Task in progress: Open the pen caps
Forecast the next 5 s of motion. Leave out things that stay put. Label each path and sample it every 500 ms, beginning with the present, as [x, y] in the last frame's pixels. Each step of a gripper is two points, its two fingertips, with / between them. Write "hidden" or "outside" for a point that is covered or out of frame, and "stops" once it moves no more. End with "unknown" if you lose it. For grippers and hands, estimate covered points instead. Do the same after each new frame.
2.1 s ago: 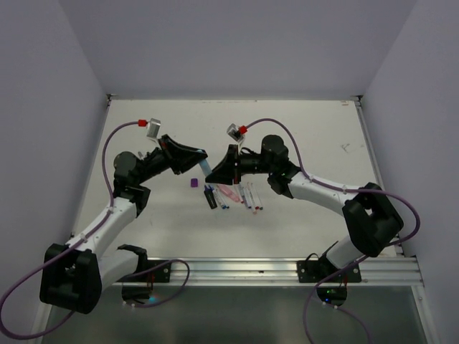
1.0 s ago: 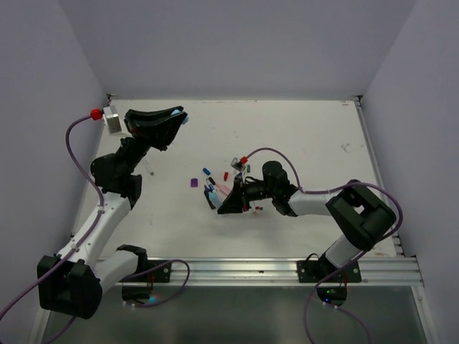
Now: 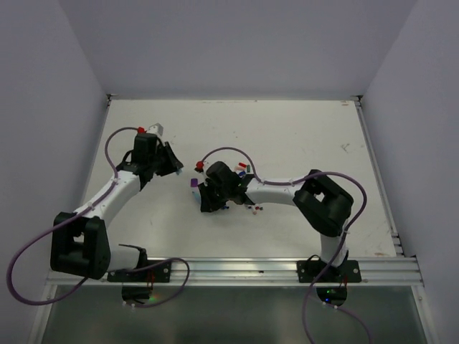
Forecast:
light blue highlighter: [199, 199] [197, 199] [196, 200] [194, 207] stops
light blue cap: [179, 171] [184, 185] stops
thin white pen with grey end: hidden [146, 164] [146, 164] [146, 164] [146, 164] [146, 164] [146, 164] [146, 164] [149, 175] [165, 170] [189, 169]
small grey pen cap: hidden [140, 154] [140, 154] [140, 154] hidden hidden hidden hidden hidden [159, 159] [185, 157]
robot's left gripper: [177, 166]/[181, 165] [185, 182]/[188, 180] [182, 181]/[187, 179] [172, 180]/[189, 171] [143, 165]/[162, 153] [136, 159]/[149, 150] [135, 158]/[144, 153] [136, 157]/[141, 154] [140, 162]/[141, 161] [158, 155]/[159, 154] [184, 154]/[185, 153]
robot's right gripper: [202, 209]/[205, 208] [198, 208]/[201, 207] [197, 210]/[202, 207] [194, 210]/[205, 204] [203, 194]/[224, 182] [217, 195]/[237, 186] [218, 193]/[238, 184] [219, 192]/[238, 183] [219, 192]/[238, 183] [207, 190]/[224, 179] [189, 180]/[204, 171]

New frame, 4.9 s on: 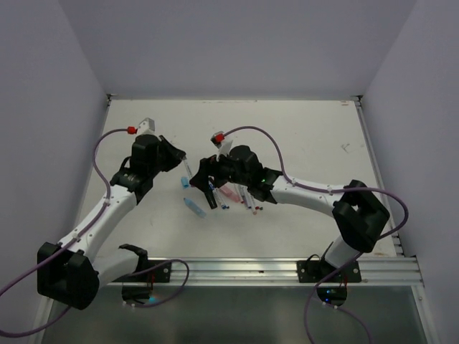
thin white pen with grey end: [189, 169] [194, 170] [197, 171] [199, 171] [199, 171] [201, 171] [205, 167] [216, 188] [216, 193] [188, 207] hidden
robot's left gripper: [182, 154]/[183, 153] [189, 154]/[190, 153] [188, 155]/[198, 152] [192, 158]/[201, 155] [194, 156]/[199, 155] [198, 154]/[199, 154] [199, 150]/[201, 149] [182, 124]/[184, 123] [173, 112]/[175, 110] [151, 166]/[153, 165] [156, 177]/[157, 176]
robot's right gripper: [191, 181]/[206, 172] [191, 177]/[196, 174] [196, 179]/[198, 178] [197, 177]/[199, 176] [197, 179]/[200, 177] [198, 179]/[200, 178] [202, 177]/[204, 176] [211, 191]/[213, 189] [217, 203]/[219, 202] [192, 211]/[194, 209] [189, 216]/[191, 214]

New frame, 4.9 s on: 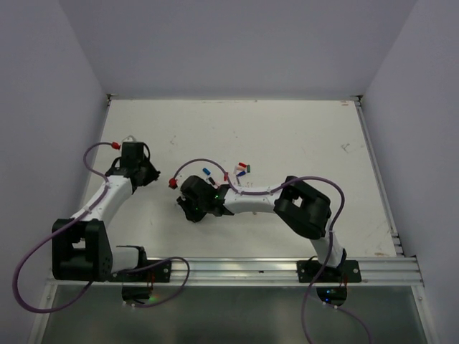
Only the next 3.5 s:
robot's left gripper: [155, 176]/[157, 175] [170, 187]/[172, 186] [176, 187]/[179, 184] [171, 188]/[182, 180] [140, 157]/[163, 145] [101, 146]/[129, 133] [75, 151]/[106, 135] [74, 151]/[104, 136]
robot's right gripper: [189, 217]/[191, 214] [194, 208]/[196, 206] [194, 209]/[199, 206] [195, 212]/[204, 205] [215, 166]/[239, 157] [310, 139]/[342, 144] [351, 152]/[385, 162] [347, 156]/[381, 162]

